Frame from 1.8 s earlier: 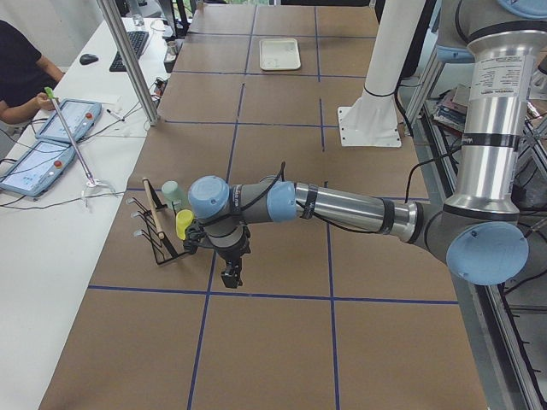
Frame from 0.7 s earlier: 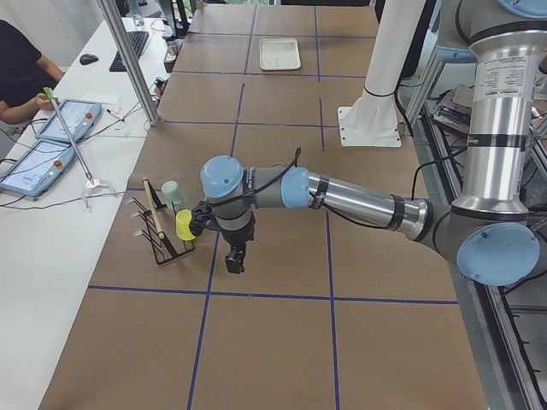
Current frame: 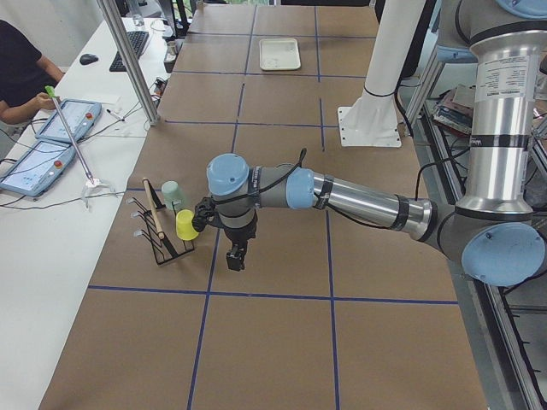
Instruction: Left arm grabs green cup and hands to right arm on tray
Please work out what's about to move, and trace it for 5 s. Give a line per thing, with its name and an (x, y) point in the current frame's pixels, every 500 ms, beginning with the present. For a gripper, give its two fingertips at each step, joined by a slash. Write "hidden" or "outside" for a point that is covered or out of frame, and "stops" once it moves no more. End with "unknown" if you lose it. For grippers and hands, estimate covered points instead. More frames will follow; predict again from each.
robot's left gripper: (242, 268)/(252, 239) (232, 244)/(243, 218) (221, 205)/(229, 182) (199, 186)/(205, 165) (184, 184)/(190, 166) (172, 189)/(178, 172) (168, 194)/(174, 177) (167, 197)/(172, 180) (167, 200)/(172, 183) stops

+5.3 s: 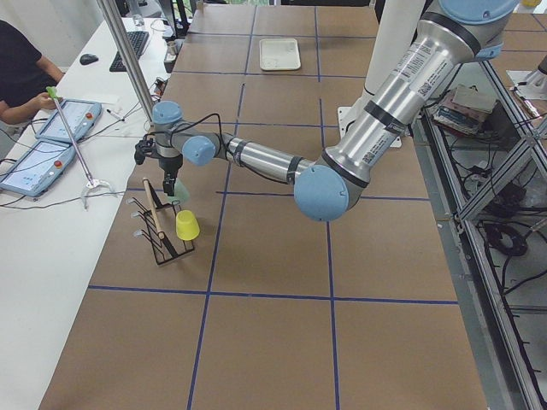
pale green cup: (177, 191) (184, 173) (191, 154) (211, 131) (231, 108) (249, 88) (267, 68) (273, 57) (276, 48) (281, 44) (286, 40)
robot's left gripper: (171, 196)/(175, 183) (176, 182)/(179, 167) (182, 164)/(184, 147) (214, 134)/(212, 117) (240, 109)/(236, 93) (259, 86)/(254, 70) (269, 78)/(263, 64) (275, 68)/(268, 54) (277, 61)/(270, 48) (283, 58)/(275, 45) (289, 55)/(281, 42)
robot's right gripper: (293, 6)/(290, 1) (293, 8)/(290, 2) (293, 11)/(290, 7) (288, 17)/(285, 14) (279, 25)/(276, 23) (269, 35)/(270, 36) (269, 34)/(273, 40) (277, 28)/(280, 39) (281, 17)/(285, 35) (282, 12)/(286, 32) (287, 14)/(291, 34)

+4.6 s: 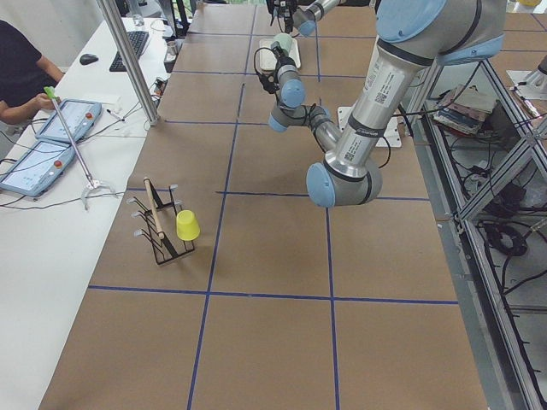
pale green cup: (283, 43) (287, 40) (290, 38) (291, 37) (293, 35) (293, 35) (293, 35) (294, 35) (292, 36) (280, 33) (267, 31)
robot's left gripper: (285, 57)/(277, 44) (290, 54)/(282, 42) (293, 53)/(285, 41) (294, 51)/(286, 39) (295, 49)/(287, 37) (295, 49)/(287, 37) (295, 49)/(287, 36) (295, 51)/(285, 36) (295, 52)/(284, 34) (292, 54)/(281, 36) (280, 60)/(269, 41)
robot's right gripper: (283, 12)/(287, 33) (288, 14)/(291, 35) (286, 12)/(289, 34) (285, 13)/(289, 34) (288, 17)/(291, 35) (290, 25)/(292, 34) (291, 27)/(292, 33) (292, 28)/(292, 28) (292, 28)/(292, 29) (288, 21)/(288, 22) (270, 23)/(270, 24)

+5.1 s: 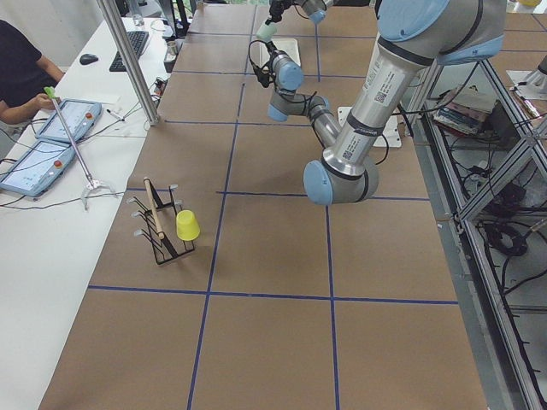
robot's left gripper: (279, 62)/(268, 42) (269, 84)/(263, 62) (260, 104)/(257, 84) (258, 108)/(257, 90) (258, 106)/(258, 88) (259, 106)/(258, 87) (259, 106)/(258, 87) (259, 105)/(259, 87) (259, 104)/(259, 85) (256, 126)/(258, 109) (244, 163)/(253, 147)
robot's right gripper: (268, 25)/(268, 25) (262, 30)/(262, 30) (274, 38)/(274, 38) (281, 40)/(281, 40) (279, 41)/(279, 41) (277, 42)/(277, 42) (278, 44)/(278, 43) (280, 46)/(279, 45) (279, 44)/(277, 37) (273, 24)/(271, 16) (272, 7)/(273, 1)

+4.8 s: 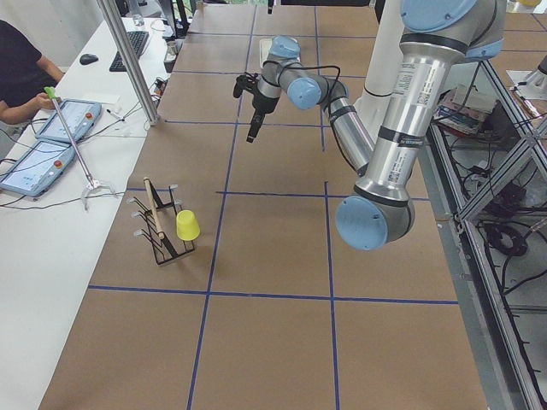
robot's left gripper: (248, 145)/(254, 130) (240, 193)/(253, 174) (242, 264)/(255, 237) (250, 288)/(260, 258) (252, 282)/(259, 252) (251, 280)/(258, 250) (253, 284)/(260, 254) (254, 285)/(261, 255) stops
robot's right gripper: (270, 13)/(271, 7) (274, 3)/outside outside outside (283, 0)/outside stops

